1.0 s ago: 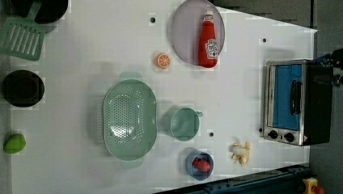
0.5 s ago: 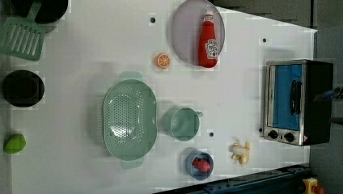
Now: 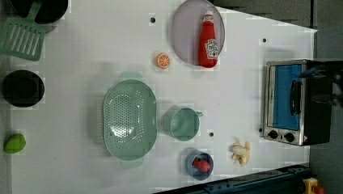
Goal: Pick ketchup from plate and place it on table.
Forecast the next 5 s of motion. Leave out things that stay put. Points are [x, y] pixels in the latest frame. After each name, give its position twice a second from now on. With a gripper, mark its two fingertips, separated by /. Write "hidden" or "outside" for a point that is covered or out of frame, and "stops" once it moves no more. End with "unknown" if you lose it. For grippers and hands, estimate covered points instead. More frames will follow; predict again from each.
red ketchup bottle: [208, 41] [208, 41] [208, 41] [208, 41] [207, 42] [206, 42] [207, 42] [210, 41] [240, 33] [292, 40] [284, 79]
black robot gripper: [299, 76]/[312, 100] [247, 75]/[265, 90] [235, 61]/[253, 71] [222, 46]/[241, 53] [207, 43]/[226, 47] [194, 45]/[214, 46] [197, 40]/[214, 42] [200, 39]/[218, 41] [229, 29]/[248, 31] [279, 36]/[301, 39] [272, 74]/[292, 77]

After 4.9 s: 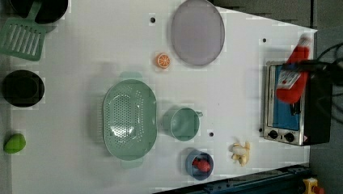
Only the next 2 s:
red ketchup bottle: [294, 71] [253, 101] [238, 105] [220, 103] [222, 105]
black robot gripper: [281, 66]/[303, 70] [243, 98]/[261, 101] [227, 102]/[245, 104] [226, 100]/[241, 107] [265, 81]/[284, 94]

